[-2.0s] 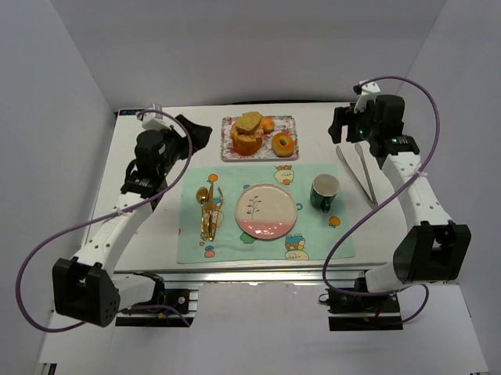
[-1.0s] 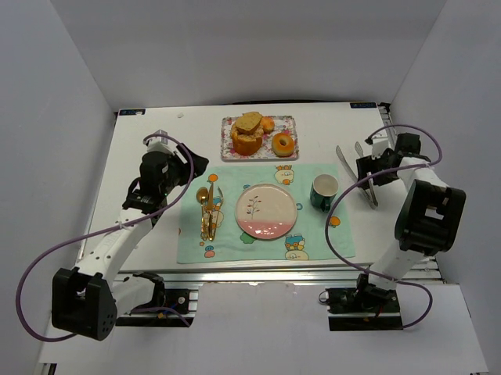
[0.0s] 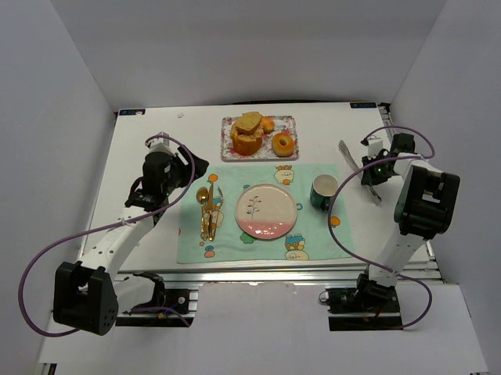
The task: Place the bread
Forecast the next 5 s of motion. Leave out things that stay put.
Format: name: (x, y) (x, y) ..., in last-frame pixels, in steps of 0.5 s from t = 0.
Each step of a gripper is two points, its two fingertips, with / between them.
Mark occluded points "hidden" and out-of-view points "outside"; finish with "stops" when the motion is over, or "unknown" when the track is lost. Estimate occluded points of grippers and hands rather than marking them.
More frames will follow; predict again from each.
metal tongs: (359, 171) (335, 123) (308, 138) (303, 146) (306, 148) (305, 151) (302, 155) (297, 173) (290, 204) (289, 199) (283, 171)
orange bagel: (283, 145) (283, 145) (283, 145) (283, 145) (283, 144) (283, 143) (278, 145) (263, 163) (255, 205) stops
robot's right gripper: (363, 181)/(364, 181) (340, 134)/(345, 130) (313, 146)/(317, 141) (309, 151)/(315, 145) (309, 155)/(315, 148) (307, 159)/(313, 152) (310, 157)/(312, 155) (306, 186)/(307, 183) (300, 209)/(302, 203) (298, 204)/(300, 196) (295, 179)/(296, 175)

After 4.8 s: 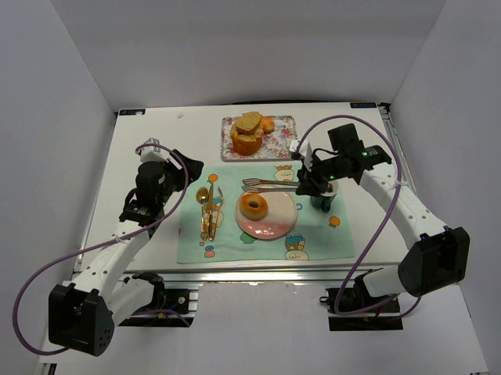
metal tongs: (284, 186) (281, 146) (276, 131) (274, 134) (273, 133) (275, 136) (286, 166) (296, 208) (293, 211) (292, 206) (300, 180)
bread slice: (248, 123) (248, 123) (248, 123) (248, 123) (248, 120) (248, 121) (250, 145) (260, 189) (263, 195) (266, 198) (267, 199)
robot's right gripper: (296, 193)/(297, 185) (289, 146)/(291, 142) (284, 139)/(288, 130) (280, 141)/(284, 133) (281, 139)/(283, 133) (281, 137)/(283, 133) (299, 178)/(301, 173) (308, 216)/(310, 211) (308, 223)/(311, 214) (306, 219)/(310, 209) (303, 188)/(306, 184)

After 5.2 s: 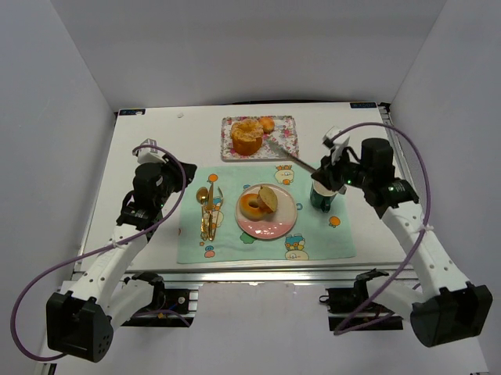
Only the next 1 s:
metal tongs: (305, 166) (355, 160) (362, 177)
robot's right gripper: (312, 175)/(315, 172) (355, 167)/(359, 167) (358, 188)/(371, 188)

